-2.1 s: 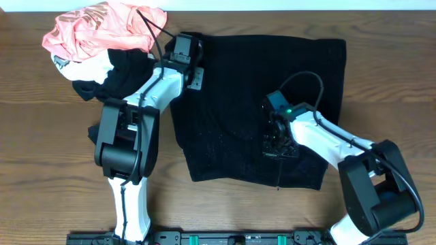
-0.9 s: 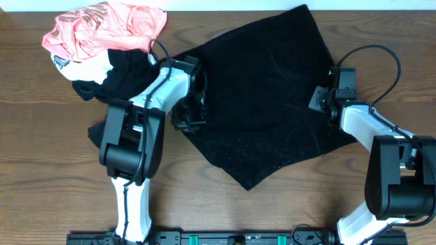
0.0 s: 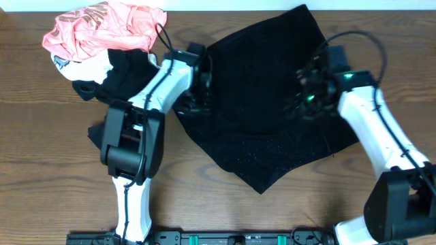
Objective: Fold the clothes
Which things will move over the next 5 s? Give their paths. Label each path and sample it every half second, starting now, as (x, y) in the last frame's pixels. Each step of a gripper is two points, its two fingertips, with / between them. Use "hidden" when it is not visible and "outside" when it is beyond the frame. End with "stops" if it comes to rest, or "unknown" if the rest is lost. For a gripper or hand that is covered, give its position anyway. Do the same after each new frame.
black skirt: (262, 100) (267, 100) (267, 100) (268, 100) (274, 96) (288, 92) (301, 89) (305, 91) (305, 91) (305, 91) (296, 92)
robot's left gripper: (192, 114)/(209, 116) (165, 89)/(191, 93) (163, 85)/(189, 90) (164, 86)/(188, 91) (172, 97)/(193, 102) (189, 107)/(204, 107) (208, 115)/(223, 116) (203, 110)/(217, 117) (193, 101)/(214, 114) (208, 110)/(214, 114) (199, 109)/(199, 110)
robot's right gripper: (280, 113)/(295, 117) (253, 157)/(279, 159) (252, 185)/(278, 187) (268, 182)/(268, 182) (289, 171)/(289, 171) (321, 157)/(321, 157) (350, 152)/(350, 152) (353, 156)/(355, 158) stops

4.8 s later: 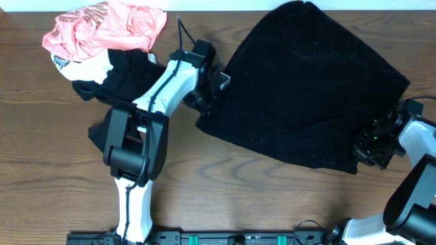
black skirt: (305, 91) (288, 93) (286, 94) (283, 95) (282, 95) (278, 94) (275, 93) (275, 94) (275, 94) (278, 93) (290, 91)
robot's left gripper: (210, 111)/(210, 112) (179, 109)/(179, 109) (180, 118)/(180, 118) (211, 127)/(211, 128) (203, 124)/(204, 124) (174, 110)/(175, 110) (170, 104)/(177, 105) (170, 103)/(177, 104) (167, 101)/(180, 103) (161, 100)/(181, 103) (160, 100)/(182, 104)
robot's right gripper: (352, 155)/(355, 157) (345, 151)/(348, 153) (338, 149)/(338, 149) (362, 152)/(362, 152) (349, 150)/(349, 150) (324, 152)/(334, 158) (308, 151)/(325, 156) (310, 164)/(329, 170) (309, 165)/(327, 171) (319, 171)/(319, 171) (349, 157)/(349, 157)

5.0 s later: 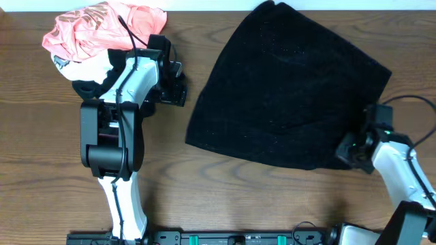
black skirt: (290, 91) (300, 89) (307, 91) (309, 92) (310, 92) (310, 92) (309, 92) (309, 92) (297, 89) (281, 88) (265, 90)
robot's left gripper: (160, 100)/(182, 104) (160, 100)/(183, 104) (165, 100)/(187, 104) (181, 99)/(199, 104) (221, 78)/(237, 87) (251, 81)/(258, 91) (255, 84)/(261, 94) (253, 83)/(256, 89) (242, 80)/(246, 86) (221, 82)/(225, 85) (203, 93)/(207, 94)
robot's right gripper: (349, 157)/(349, 157) (376, 135)/(376, 135) (388, 145)/(388, 145) (376, 123)/(398, 147) (368, 111)/(391, 132) (362, 116)/(385, 136) stops

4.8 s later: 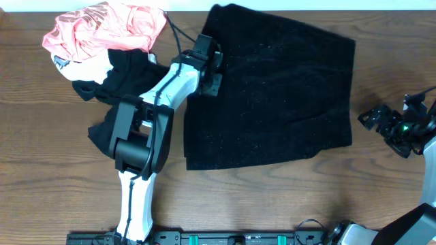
black skirt: (268, 89) (259, 91) (250, 93) (246, 94) stops
robot's left gripper: (206, 91)/(210, 92) (193, 94)/(214, 98) (171, 93)/(202, 96) (155, 115)/(191, 107) (164, 134)/(197, 120) (166, 176)/(185, 150) (178, 185)/(198, 159) (185, 185)/(206, 160) (178, 191)/(193, 163) (178, 179)/(186, 164) (179, 172)/(183, 163)
robot's right gripper: (361, 117)/(385, 137) (352, 110)/(378, 126) (345, 103)/(374, 116) (326, 116)/(361, 128) (295, 115)/(329, 126) (309, 128)/(333, 152) (309, 131)/(331, 155) (309, 136)/(330, 160) (309, 134)/(330, 157) (313, 144)/(324, 156) (309, 135)/(326, 151)

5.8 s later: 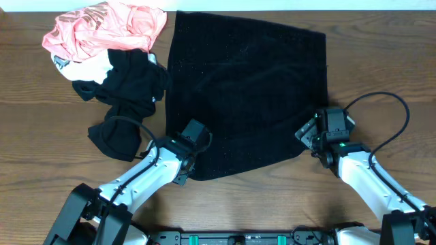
black skirt: (245, 93) (243, 91) (243, 91) (251, 96) (259, 112) (266, 123) (268, 118) (270, 113) (273, 110) (276, 109) (277, 108)
robot's left gripper: (178, 171)/(182, 163) (178, 171)/(182, 162) (185, 161)/(186, 160) (184, 152)/(184, 152) (172, 142)/(173, 142) (165, 140)/(165, 140) (180, 117)/(181, 117) (196, 87)/(197, 86) (203, 71)/(204, 71) (210, 63)/(211, 63) (189, 61)/(220, 52)
robot's right gripper: (306, 130)/(325, 148) (307, 125)/(318, 136) (312, 131)/(312, 131) (324, 136)/(324, 136) (338, 154)/(338, 154) (343, 169)/(343, 169) (350, 166)/(350, 166) (350, 137)/(350, 137) (349, 125)/(349, 125) (348, 118)/(348, 118) (341, 102)/(364, 126)

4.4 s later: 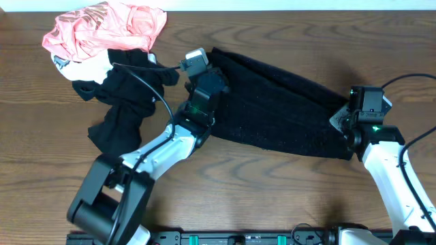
robot's left gripper: (209, 62)/(210, 62) (192, 65)/(221, 56) (183, 70)/(215, 64) (178, 89)/(212, 84) (181, 103)/(214, 99) (187, 112)/(216, 108) stops
robot's right gripper: (348, 120)/(348, 120) (340, 105)/(358, 124) (339, 100)/(368, 119) (313, 92)/(339, 94) (279, 113)/(283, 112) (277, 116)/(279, 115) (284, 111)/(285, 111) (291, 111)/(293, 112) (316, 102)/(318, 103) (326, 126)/(329, 127) (324, 126)/(329, 128)

